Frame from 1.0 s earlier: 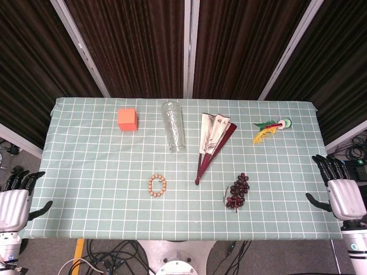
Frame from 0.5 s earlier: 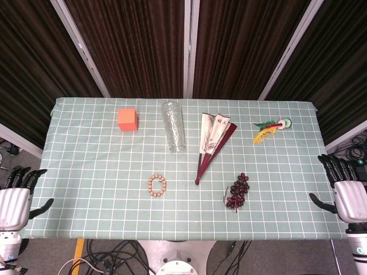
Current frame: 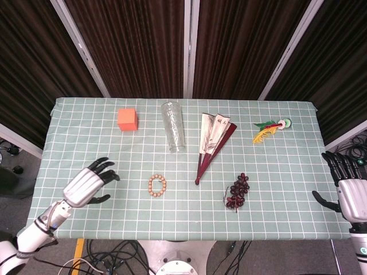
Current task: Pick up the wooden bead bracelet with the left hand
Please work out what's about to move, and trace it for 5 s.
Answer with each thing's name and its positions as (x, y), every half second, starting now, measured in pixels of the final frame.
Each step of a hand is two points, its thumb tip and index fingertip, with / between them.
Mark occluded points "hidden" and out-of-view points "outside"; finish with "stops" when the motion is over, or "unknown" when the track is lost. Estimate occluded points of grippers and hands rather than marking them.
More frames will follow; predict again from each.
wooden bead bracelet: (157, 186) (157, 186) (157, 186) (157, 186) (156, 185) (154, 182) (151, 171) (143, 167) (139, 166) (136, 166) (135, 167)
left robot hand: (110, 196)/(119, 179) (138, 199)/(150, 186) (146, 199)/(159, 188) (150, 197)/(159, 190) (152, 195)/(158, 189) (151, 188)/(154, 184) (146, 168)/(147, 170) (134, 157)/(149, 166) (135, 159)/(142, 171) (136, 163)/(136, 175) (136, 162)/(132, 176)
right robot hand: (313, 192)/(322, 154) (315, 191)/(325, 154) (316, 192)/(328, 154) (317, 192)/(329, 155) (318, 192)/(329, 155) stops

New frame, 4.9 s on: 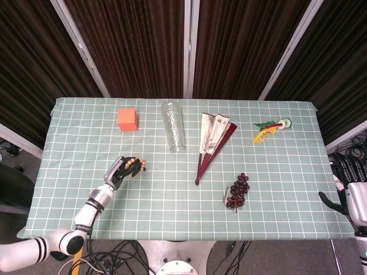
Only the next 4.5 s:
wooden bead bracelet: (135, 167) (135, 168) (133, 168) (133, 168) (134, 167) (136, 164) (141, 165) (142, 160) (140, 155) (139, 162)
left robot hand: (136, 163)/(132, 176) (135, 159)/(131, 176) (135, 160)/(129, 176) (133, 159)/(129, 176) (132, 160)/(131, 176) (136, 162)/(140, 174) (136, 166)/(146, 171) (135, 162)/(150, 164) (134, 157)/(146, 162) (132, 165)/(140, 168)

